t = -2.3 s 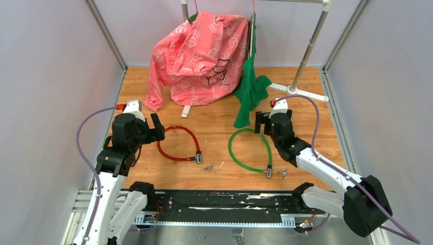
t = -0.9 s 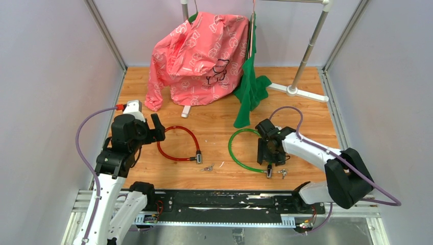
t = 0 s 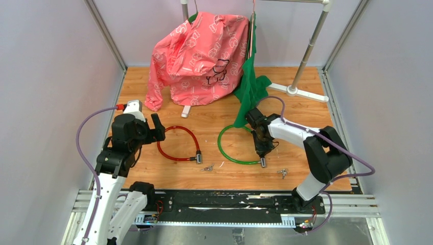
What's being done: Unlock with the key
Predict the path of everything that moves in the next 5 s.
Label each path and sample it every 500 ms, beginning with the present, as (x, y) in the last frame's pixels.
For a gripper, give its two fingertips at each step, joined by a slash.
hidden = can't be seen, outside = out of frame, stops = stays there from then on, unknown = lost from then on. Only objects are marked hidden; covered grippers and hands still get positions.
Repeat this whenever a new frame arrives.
green cable lock: (242, 145) (232, 138) (226, 136) (224, 136) stops
robot's right gripper: (260, 155)/(263, 154) (252, 145)/(255, 144) (241, 140)/(243, 139) (238, 138)/(251, 133) (261, 145)/(279, 146) (278, 160)/(293, 166) (283, 167)/(292, 174) (281, 170)/(286, 176) (283, 171)/(287, 177) (284, 168)/(288, 174) (285, 165)/(288, 171)

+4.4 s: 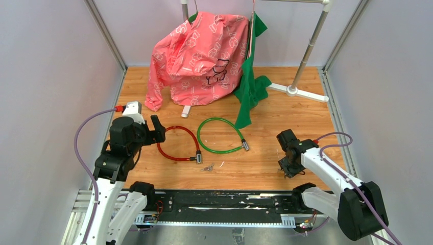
small silver keys on a ring: (284, 173) (284, 173) (284, 173) (284, 173) (281, 171) (280, 170) stops
robot's left gripper: (143, 130)/(165, 128) (144, 130)/(165, 128) (144, 130)/(165, 128) (144, 130)/(165, 128) (148, 130)/(168, 128) (164, 131)/(182, 132) stops
robot's right gripper: (284, 169)/(288, 175) (284, 165)/(288, 171) (285, 167)/(288, 172) (286, 169)/(288, 172) (282, 167)/(283, 168) (277, 165)/(280, 168) (271, 160)/(282, 165) (271, 167)/(279, 168) (274, 167)/(279, 167) (275, 167)/(278, 167) (271, 164)/(271, 164)

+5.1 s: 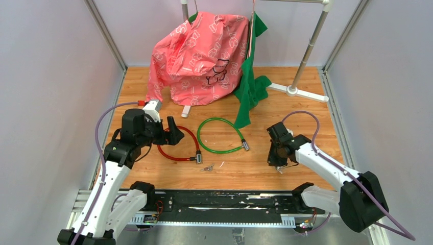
small silver keys on a ring: (279, 169) (279, 169) (279, 169) (273, 169) (267, 169) (267, 170) (267, 170) (267, 170) (265, 169) (262, 166) (261, 162)
robot's left gripper: (167, 133)/(184, 134) (167, 133)/(184, 135) (168, 133)/(185, 135) (168, 133)/(185, 135) (168, 133)/(185, 135) (168, 132)/(185, 134) (168, 132)/(185, 134) (168, 132)/(185, 135) (173, 134)/(189, 137) (197, 138)/(210, 145) (220, 144)/(231, 154)
robot's right gripper: (270, 164)/(270, 164) (268, 165)/(276, 167) (271, 165)/(283, 167) (268, 166)/(277, 168) (264, 166)/(271, 169) (266, 167)/(272, 170) (266, 167)/(270, 170) (267, 167)/(269, 169) (266, 165)/(268, 167) (264, 162)/(266, 164) (263, 159)/(264, 161)

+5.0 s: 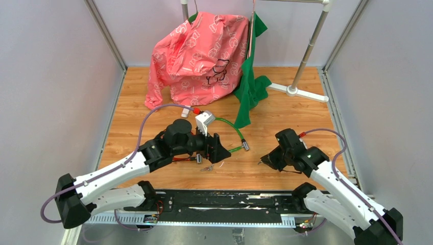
small silver keys on a ring: (260, 162) (258, 155) (254, 146) (253, 142) (253, 140) (253, 141) (249, 143) (245, 149) (245, 154) stops
robot's left gripper: (219, 144)/(231, 154) (233, 146)/(243, 154) (238, 141)/(248, 146) (246, 140)/(253, 142) (250, 140)/(253, 141) (251, 140)/(251, 140) (247, 138)/(247, 138) (240, 150)/(240, 150) (241, 152)/(242, 152) (244, 151)/(244, 151) (245, 149)/(245, 150)
robot's right gripper: (263, 159)/(264, 161) (260, 152)/(261, 155) (256, 142)/(256, 145) (254, 138)/(254, 141) (254, 138)/(254, 141) (253, 138)/(254, 141) (254, 133)/(263, 140) (252, 144)/(256, 138) (251, 146)/(250, 141) (250, 147)/(249, 143) (248, 148)/(247, 147)

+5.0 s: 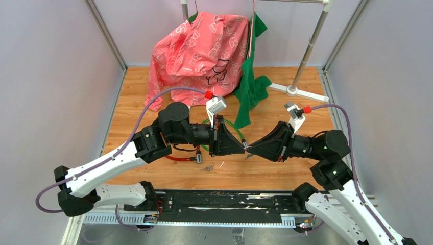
small silver keys on a ring: (248, 154) (247, 154) (249, 154) (256, 147) (262, 146) (267, 146) (270, 148) (272, 149) (273, 150) (273, 151) (273, 159)
robot's left gripper: (245, 149)/(245, 150) (245, 149)/(245, 149) (239, 139)/(246, 152) (217, 145)/(229, 160) (215, 149)/(227, 164) (225, 149)/(235, 163) (237, 143)/(245, 154) (240, 145)/(242, 148) (243, 146)/(245, 148) (244, 145)/(248, 149) (247, 147)/(248, 147)
robot's right gripper: (248, 148)/(247, 147) (248, 148)/(248, 148) (249, 149)/(249, 149) (258, 144)/(258, 144) (264, 142)/(264, 142) (268, 142)/(268, 142) (272, 145)/(272, 145) (273, 145)/(273, 145) (274, 146)/(274, 146) (275, 148)/(275, 148) (275, 153)/(275, 153)

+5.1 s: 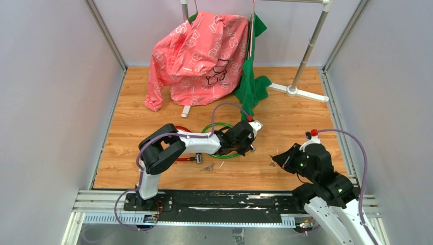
green cable lock: (226, 141) (232, 144) (234, 144) (238, 143) stops
small silver keys on a ring: (273, 161) (270, 161) (269, 159) (270, 155) (270, 151) (270, 149) stops
robot's left gripper: (248, 148)/(249, 149) (254, 149)/(255, 150) (257, 147)/(258, 148) (260, 142)/(261, 142) stops
robot's right gripper: (275, 157)/(275, 157) (273, 158)/(273, 158) (271, 155)/(271, 155) (273, 151)/(273, 151) (273, 148)/(273, 148) (273, 145)/(273, 145) stops

